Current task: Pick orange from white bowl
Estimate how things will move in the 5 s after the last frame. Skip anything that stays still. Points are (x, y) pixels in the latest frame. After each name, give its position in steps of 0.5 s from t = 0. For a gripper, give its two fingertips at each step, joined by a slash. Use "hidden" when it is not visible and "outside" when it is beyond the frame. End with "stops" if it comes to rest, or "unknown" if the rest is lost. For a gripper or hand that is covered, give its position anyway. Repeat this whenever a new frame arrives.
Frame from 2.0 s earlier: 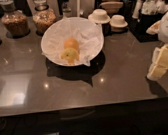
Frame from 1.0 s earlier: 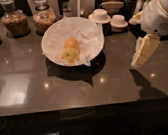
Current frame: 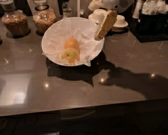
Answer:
robot gripper: (97, 39)/(89, 8) (85, 36)/(72, 10) (79, 35)/(65, 11) (75, 30)/(65, 16) (71, 27)/(63, 17) (74, 34)/(56, 20) (76, 41)/(49, 23) (77, 45)/(53, 30) (79, 46)/(58, 31) (81, 47)/(61, 33) (81, 48)/(63, 36)

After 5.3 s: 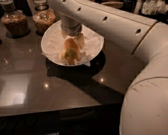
deep orange fruit: (71, 45) (71, 45) (72, 46) (74, 46) (75, 47) (77, 46) (78, 44) (78, 39) (78, 34) (81, 24) (92, 19)
yellowish orange fruit: (70, 56) (70, 56) (71, 56) (71, 56) (71, 56) (70, 56) (67, 57) (71, 54) (74, 51) (76, 49) (76, 49)
robot gripper: (82, 49)/(64, 38) (85, 50)/(64, 43) (88, 52)/(62, 47) (85, 54)/(65, 46) (84, 55)/(67, 45) (85, 53)/(69, 42) (85, 51)/(70, 37) (84, 49)/(69, 31) (83, 46)/(68, 25) (85, 40)/(70, 13) (95, 40)/(79, 7)

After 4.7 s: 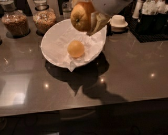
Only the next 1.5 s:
deep orange fruit: (85, 17) (96, 20) (103, 36) (107, 59)
robot gripper: (88, 35)/(73, 6) (98, 43)/(82, 7) (103, 59)/(90, 23) (104, 78)/(97, 45)

